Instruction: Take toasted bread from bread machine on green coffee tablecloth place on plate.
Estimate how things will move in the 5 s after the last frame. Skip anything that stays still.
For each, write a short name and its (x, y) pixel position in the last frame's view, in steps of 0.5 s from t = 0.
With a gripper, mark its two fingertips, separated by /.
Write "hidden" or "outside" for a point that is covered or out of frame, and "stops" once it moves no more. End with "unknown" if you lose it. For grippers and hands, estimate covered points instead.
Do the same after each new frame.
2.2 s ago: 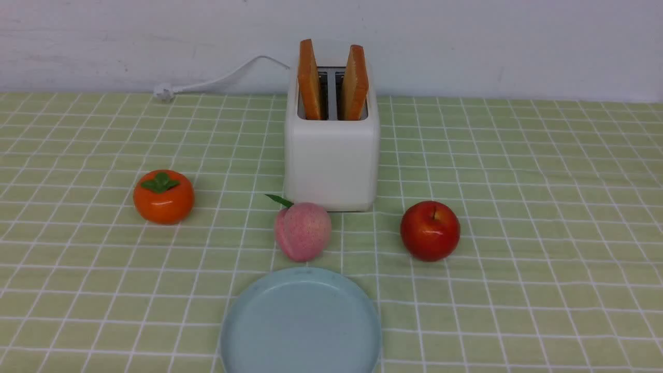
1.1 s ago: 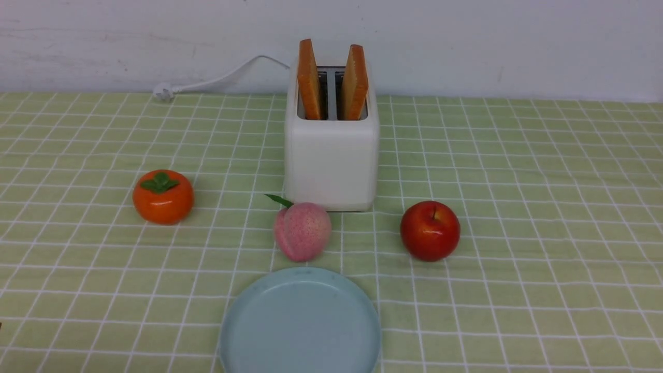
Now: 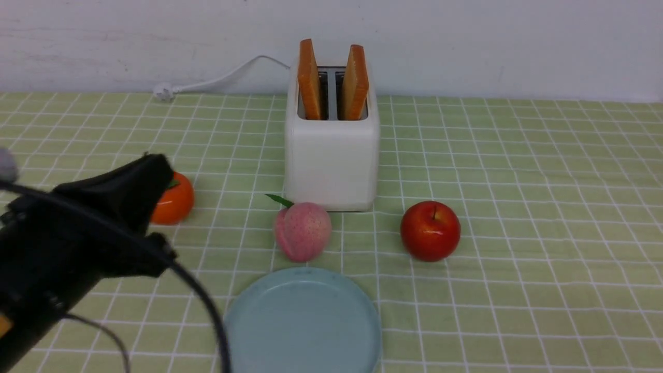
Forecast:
toasted bread slice: (310, 85) (310, 84) (311, 84) (315, 81) (313, 58) (306, 98) (321, 265) (328, 309) (324, 321) (309, 332) (311, 334)
robot's left gripper: (163, 168)/(163, 168) (277, 91)/(303, 89) (304, 79)/(337, 76) (312, 74)/(327, 72) (314, 68)/(323, 68) outside (313, 232)/(324, 232) (333, 262)/(342, 262) (303, 274)/(317, 274) (215, 302)/(269, 308) (149, 220)/(169, 222)
robot's right gripper: outside outside outside outside outside outside outside outside outside outside (598, 321)/(600, 320)

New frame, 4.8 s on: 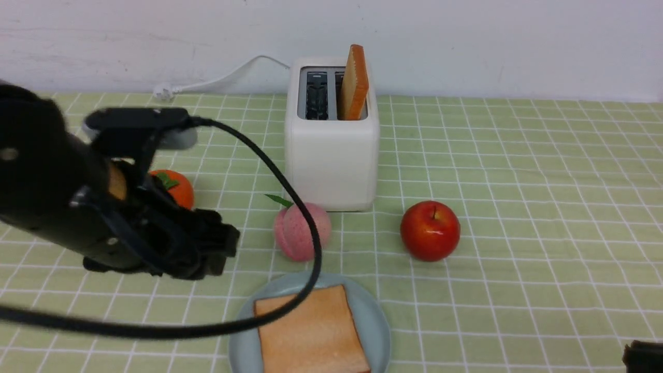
toasted bread slice: (354, 87) (354, 87) (354, 87) (355, 72) (356, 58) (373, 86) (336, 217) (307, 323) (312, 335) stops
robot's left gripper: (167, 257)/(220, 262) (89, 287)/(89, 287) (67, 298)/(67, 298) (67, 298)/(67, 298) (65, 296)/(65, 296) (70, 308)/(71, 308) (70, 308)/(71, 309) (69, 308)/(72, 309) (70, 309)/(73, 310) (53, 310)/(56, 311) (53, 311)/(57, 313)
robot's right gripper: (633, 366)/(635, 365) (521, 226)/(523, 226) (380, 93)/(407, 93) (344, 80)/(372, 79) (354, 54)/(363, 55) (401, 97)/(412, 96) (291, 268)/(300, 269) (331, 298)/(360, 297) (521, 211)/(540, 206) outside outside

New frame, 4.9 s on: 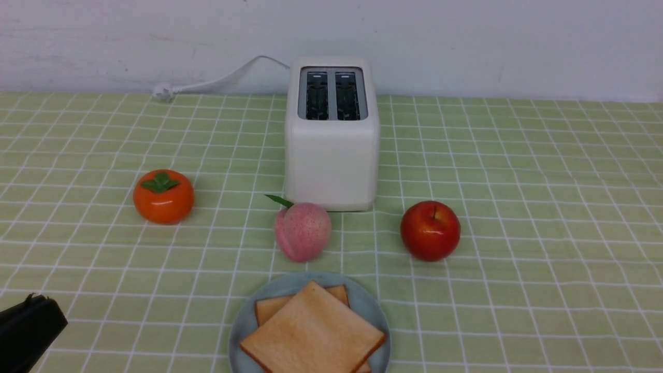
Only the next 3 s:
robot's left gripper: (53, 310)/(57, 312) (53, 312)/(58, 314) (53, 312)/(60, 316) (53, 313)/(61, 317) (35, 318)/(39, 319) outside outside

